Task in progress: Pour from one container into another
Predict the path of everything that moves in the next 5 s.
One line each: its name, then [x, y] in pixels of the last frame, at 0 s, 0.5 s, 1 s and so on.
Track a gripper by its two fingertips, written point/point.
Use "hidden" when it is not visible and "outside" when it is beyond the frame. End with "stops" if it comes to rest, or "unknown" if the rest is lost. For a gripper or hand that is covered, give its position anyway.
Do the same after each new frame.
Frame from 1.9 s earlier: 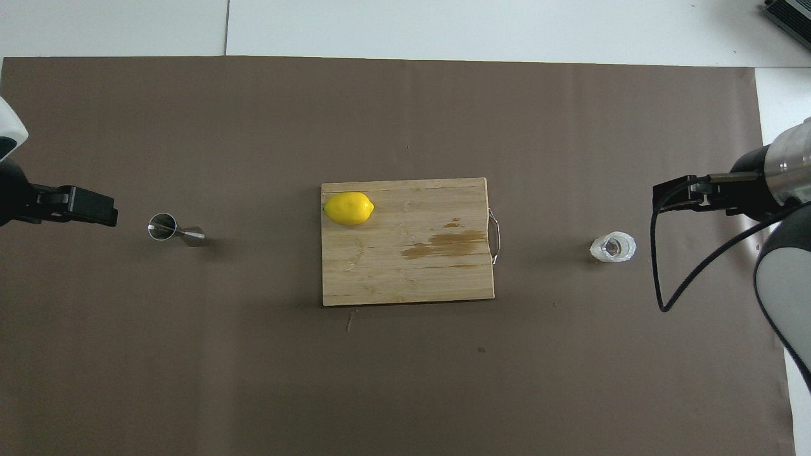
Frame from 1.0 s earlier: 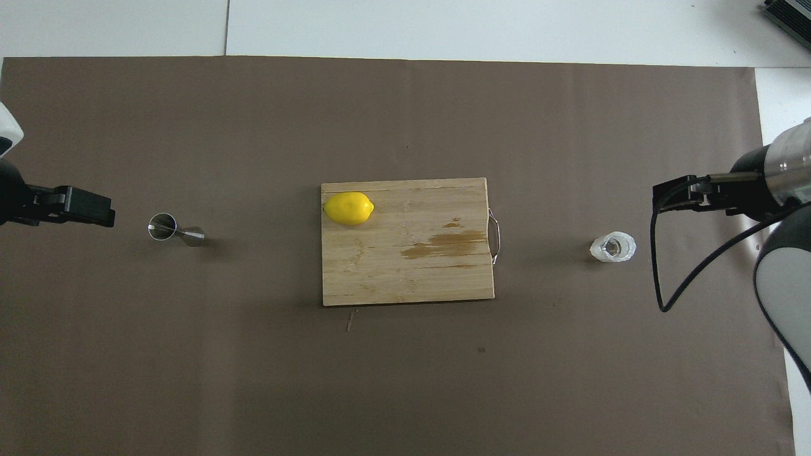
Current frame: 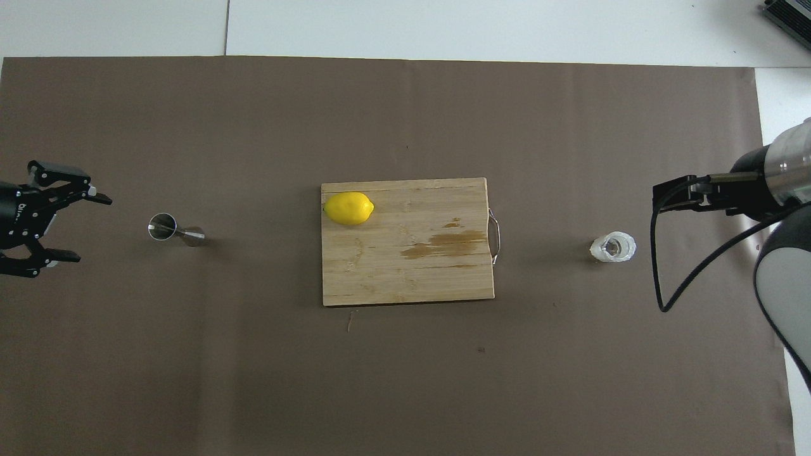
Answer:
left gripper: [112, 200]/[80, 258] [99, 191]/[89, 256] [100, 185]/[128, 236] [122, 205]/[150, 251] [134, 220]/[166, 262] [138, 216]/[172, 255] [142, 212]/[179, 249] [146, 213]/[183, 249] [149, 214]/[185, 248] [155, 213]/[185, 244] [158, 212]/[185, 239]

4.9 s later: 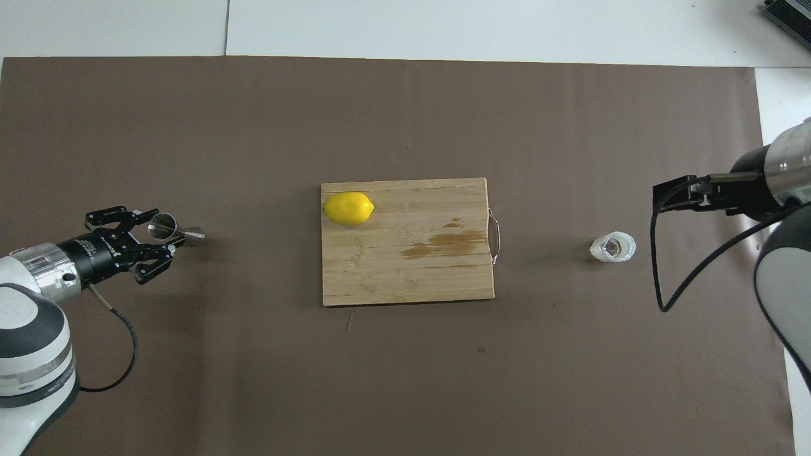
steel jigger: [175, 231] [175, 231] [175, 229] [175, 214] [179, 197] [284, 170] [369, 176] [428, 208] [440, 216] stops
left gripper: [158, 212]/[185, 239] [157, 213]/[182, 239] [160, 214]/[181, 236] [160, 198]/[180, 222] [164, 179]/[183, 206] [274, 150]/[291, 180] [363, 156]/[379, 188] [424, 190]/[440, 220] [437, 197]/[455, 228] [441, 196]/[464, 237] [443, 193]/[471, 243]

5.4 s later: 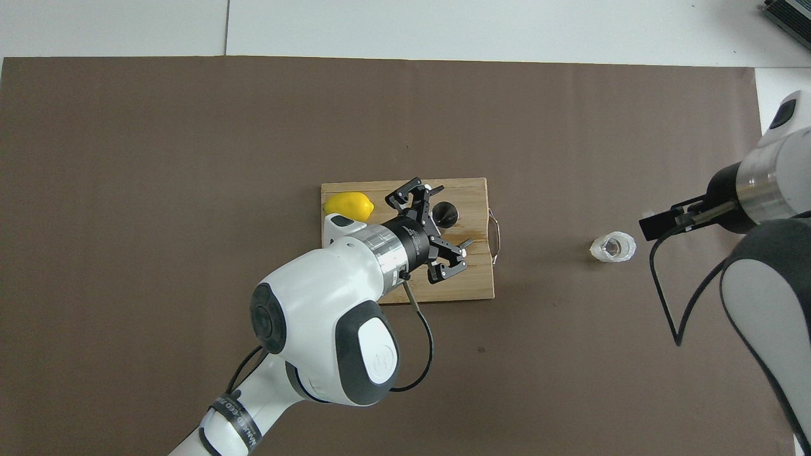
small clear glass: [613, 247] [613, 247] [613, 247] [613, 247] [612, 247] [611, 242] [612, 241] [612, 240] [605, 235] [592, 232] [529, 215]
left gripper: [442, 187]/[471, 241] [363, 151]/[381, 208] [336, 147]/[335, 201] [298, 152]/[273, 188] [249, 177]/[246, 182] [218, 182]/[216, 190] [146, 190]/[144, 195] [83, 200]/[80, 202] [85, 214]/[83, 217] [88, 217]/[86, 218] [94, 220]/[91, 222]
right gripper: [651, 218]/[641, 228] [674, 212]/[650, 260] [648, 217]/[635, 266] [623, 223]/[616, 270] [600, 223]/[595, 265] [598, 229]/[594, 255] [602, 229]/[598, 255] [605, 228]/[600, 254] [599, 223]/[592, 249] [588, 218]/[580, 246] [530, 201]/[517, 230]

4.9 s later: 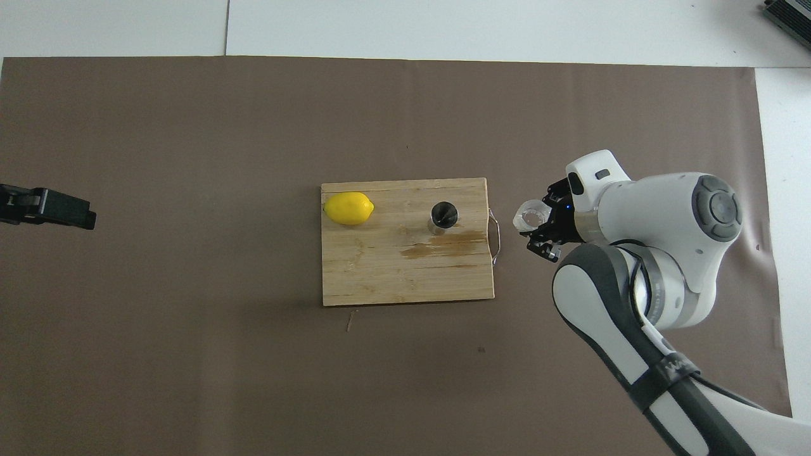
small clear glass: [532, 217] [504, 203] hidden hidden [487, 202] [486, 200] [484, 198] [477, 198] [478, 196] [476, 196] [476, 203]
right gripper: [533, 203]/[520, 232] [507, 190]/[494, 219] [484, 189]/[474, 219] [482, 187]/[476, 218] [483, 184]/[482, 216] [481, 183]/[483, 215] [478, 181]/[485, 213] [468, 181]/[482, 212] [469, 180]/[484, 210] [468, 181]/[482, 210] [470, 186]/[476, 217]

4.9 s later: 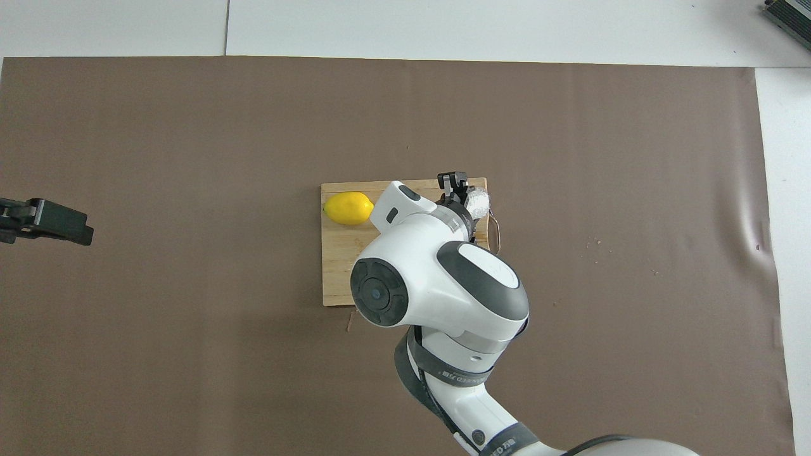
small clear glass: [475, 203] [479, 204] hidden [572, 182] [603, 191] [627, 202] [621, 225] stops
left gripper: [93, 236]/[90, 237] [93, 236]/[90, 237] [91, 223]/[89, 224] stops
right gripper: [469, 186]/[476, 217] [475, 187]/[476, 218] [497, 176]/[488, 208] [576, 169]/[565, 201] [605, 176]/[596, 209] [626, 187]/[620, 219] [615, 210]/[614, 244] [615, 208]/[611, 251] [618, 200]/[607, 249] [612, 201]/[592, 236] [600, 211]/[592, 219]

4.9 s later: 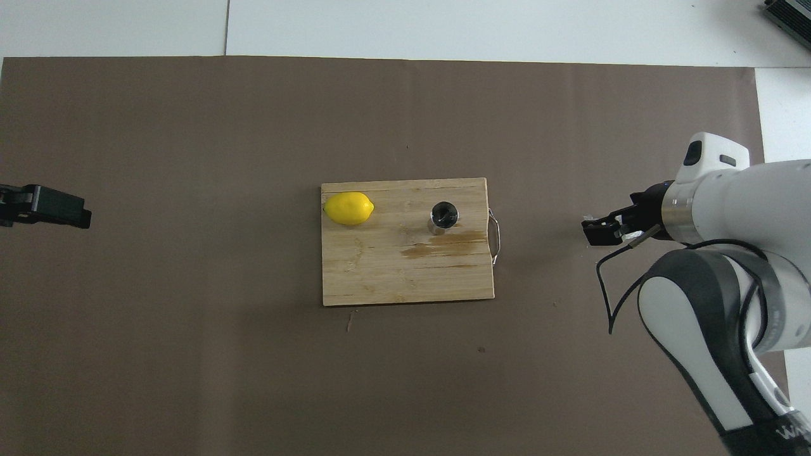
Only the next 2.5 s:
right gripper: [593, 220]/[583, 229] [621, 185]/[618, 191] [640, 184]/[639, 190] [644, 185]/[642, 192] [630, 193]/[629, 200] [630, 191]/[629, 198]

